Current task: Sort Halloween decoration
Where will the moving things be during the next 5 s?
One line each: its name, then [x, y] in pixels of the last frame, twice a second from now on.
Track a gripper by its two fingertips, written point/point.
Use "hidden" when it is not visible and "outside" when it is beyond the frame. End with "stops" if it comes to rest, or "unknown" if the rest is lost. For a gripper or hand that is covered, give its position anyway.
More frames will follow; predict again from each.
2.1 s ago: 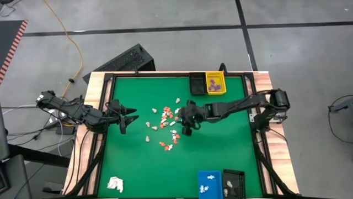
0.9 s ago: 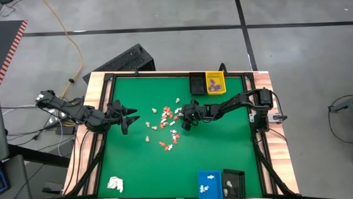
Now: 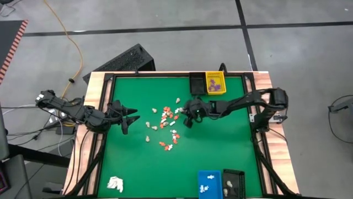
gray toy mouse: [183, 110] [198, 106] [224, 146] hidden hidden [236, 196] stops
gray toy mouse: hidden [188, 107] [188, 107] [188, 107] [188, 107] [188, 107] [188, 107] [188, 107] [188, 106] [188, 111] [188, 116]
robot's right gripper: [182, 111]/[182, 110] [198, 109]/[199, 107] [225, 150]/[226, 149] [240, 177]/[241, 176] [238, 189]/[240, 188] [220, 176]/[222, 174] [193, 114]/[196, 110] [185, 107]/[188, 104] [186, 107]/[189, 105] [187, 108]/[188, 107] [189, 109]/[189, 109]

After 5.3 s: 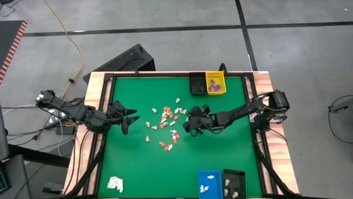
gray toy mouse: [188, 119] [189, 115] [191, 108] [193, 100] [193, 99] [192, 99] [191, 99] [185, 97] [181, 95] hidden hidden
gray toy mouse: [184, 112] [184, 112] [184, 112] [184, 112] [184, 112] [184, 112] [184, 112] hidden hidden [185, 121] [187, 121]
robot's right gripper: [186, 114]/[188, 113] [186, 116]/[192, 112] [190, 118]/[192, 117] [189, 118]/[190, 117] [188, 106]/[195, 103] [188, 100]/[195, 97] [187, 100]/[195, 96] [185, 102]/[192, 99] [182, 106]/[188, 103] [174, 108]/[178, 102] [179, 96]/[179, 89]

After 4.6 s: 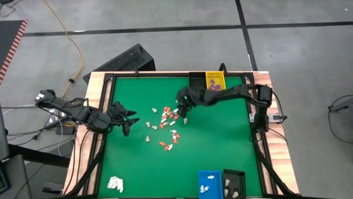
gray toy mouse: hidden [181, 95] [181, 95] hidden hidden hidden hidden hidden [182, 83] stops
robot's left gripper: [137, 113]/[139, 118] [136, 113]/[138, 118] [136, 113]/[138, 118] [136, 113]/[138, 118] [136, 113]/[138, 118] [135, 113]/[138, 118] [136, 113]/[138, 118] [138, 107]/[141, 113] [150, 90]/[150, 90] [168, 77]/[168, 77] [180, 78]/[180, 78]
robot's right gripper: [176, 107]/[179, 101] [180, 95]/[181, 88] [181, 97]/[181, 91] [181, 100]/[181, 93] [182, 98]/[182, 96] [181, 95]/[181, 94] [181, 91]/[181, 90] [176, 77]/[180, 72] [184, 67]/[187, 64] [188, 77]/[190, 73] [190, 82]/[191, 78]

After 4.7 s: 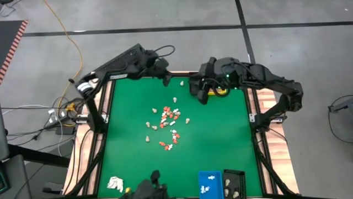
gray toy mouse: [182, 83] [182, 83] [182, 84] [183, 86] [183, 87] [185, 95] [187, 108] stops
robot's left gripper: [174, 76]/[174, 76] [181, 78]/[181, 78] [180, 81]/[180, 81] [180, 87]/[180, 87] [181, 83]/[181, 83] [182, 87]/[182, 87] [178, 93]/[178, 93] [162, 105]/[162, 105] [140, 70]/[140, 70] [128, 88]/[128, 88] [131, 96]/[131, 96]
robot's right gripper: [189, 81]/[190, 76] [189, 84]/[191, 80] [189, 88]/[190, 83] [188, 92]/[189, 87] [188, 93]/[189, 88] [187, 93]/[188, 88] [188, 95]/[190, 90] [195, 108]/[197, 104] [192, 105]/[193, 102] [183, 107]/[187, 100] [183, 110]/[187, 104]

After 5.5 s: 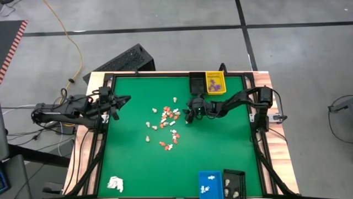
robot's right gripper: [184, 109]/[188, 103] [192, 103]/[197, 97] [193, 105]/[199, 100] [191, 108]/[197, 104] [194, 108]/[196, 106] [191, 106]/[192, 105] [194, 126]/[194, 125] [217, 169]/[218, 168] [228, 181]/[229, 179] [236, 189]/[237, 187] [234, 186]/[238, 180]

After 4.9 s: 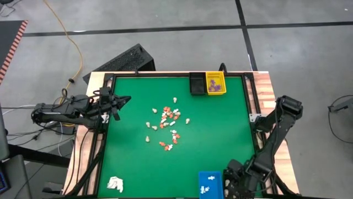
robot's right gripper: [234, 187]/[238, 181] [237, 178]/[240, 173] [240, 176]/[241, 174] [255, 180]/[255, 180] [252, 178]/[252, 178] [245, 175]/[245, 175] [239, 165]/[239, 165] outside outside outside outside

